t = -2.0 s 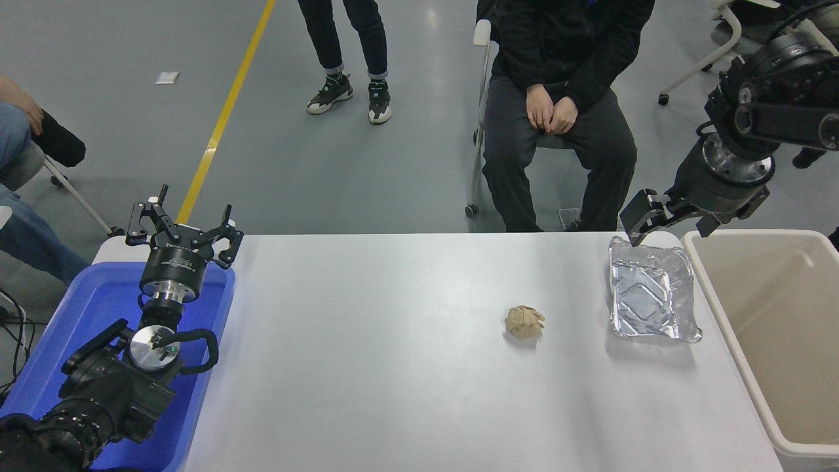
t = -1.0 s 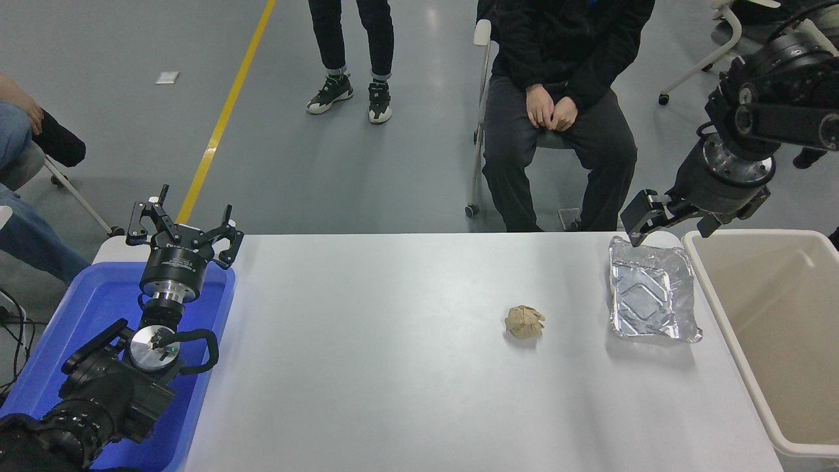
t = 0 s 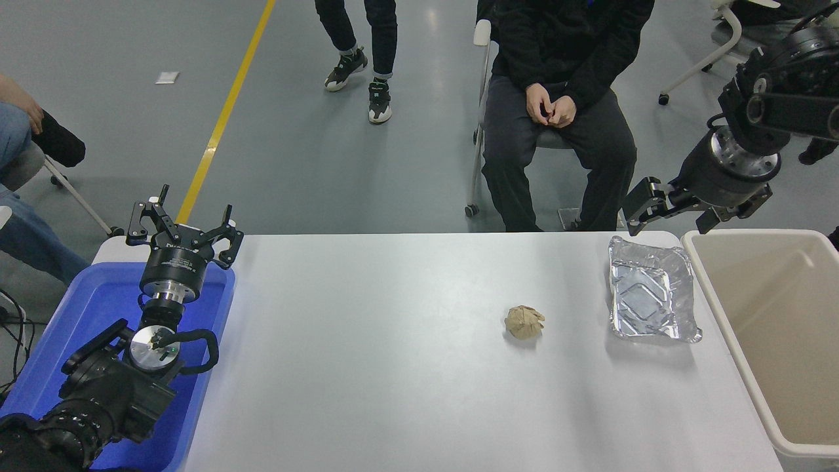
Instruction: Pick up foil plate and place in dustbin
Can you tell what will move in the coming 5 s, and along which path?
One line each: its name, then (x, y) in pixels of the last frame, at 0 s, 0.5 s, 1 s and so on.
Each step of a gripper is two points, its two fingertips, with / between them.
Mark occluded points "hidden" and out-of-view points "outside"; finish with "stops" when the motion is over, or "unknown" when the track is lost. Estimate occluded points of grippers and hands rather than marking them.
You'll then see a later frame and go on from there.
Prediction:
aluminium foil tray: (653, 291) (653, 291) (653, 291) (653, 291) (653, 291) (653, 291) (653, 291) (653, 291) (656, 288) (659, 283) (666, 278)
robot's right gripper: (638, 229)/(702, 227) (664, 256)/(729, 253) (672, 263)/(732, 262) (661, 276)/(716, 279) (670, 287)/(724, 295) (661, 298)/(713, 309) (676, 308)/(709, 316) (687, 311)/(701, 314) (685, 320)/(685, 320) (697, 309)/(697, 309) (707, 303)/(707, 303)

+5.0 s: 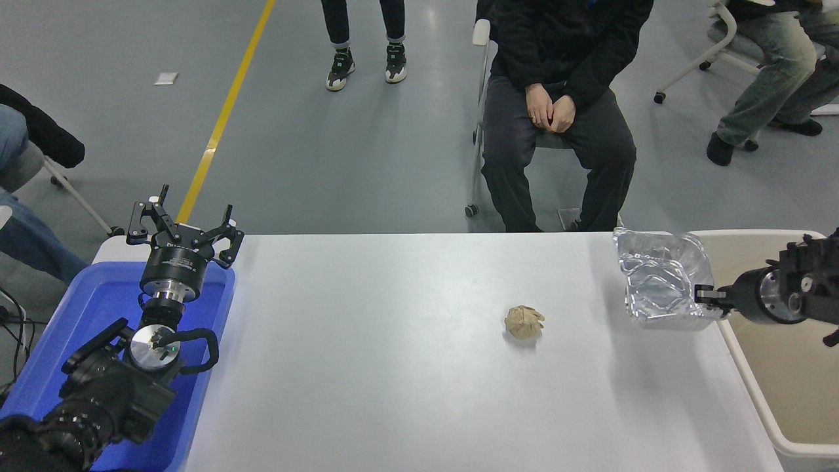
aluminium foil tray: (666, 278) (682, 262) (711, 202) (741, 124) (792, 106) (838, 105) hidden hidden hidden (837, 320) (827, 331)
robot's right gripper: (707, 303)/(707, 303) (740, 278)/(740, 278) (775, 218)/(775, 218) (804, 131)/(804, 131) outside outside outside outside outside outside outside

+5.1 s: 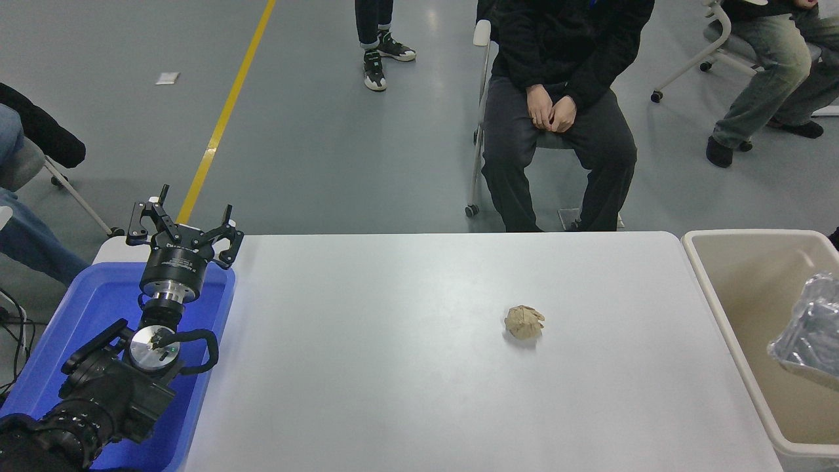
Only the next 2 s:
robot's right gripper: outside outside outside (836, 257)/outside (778, 250)/outside

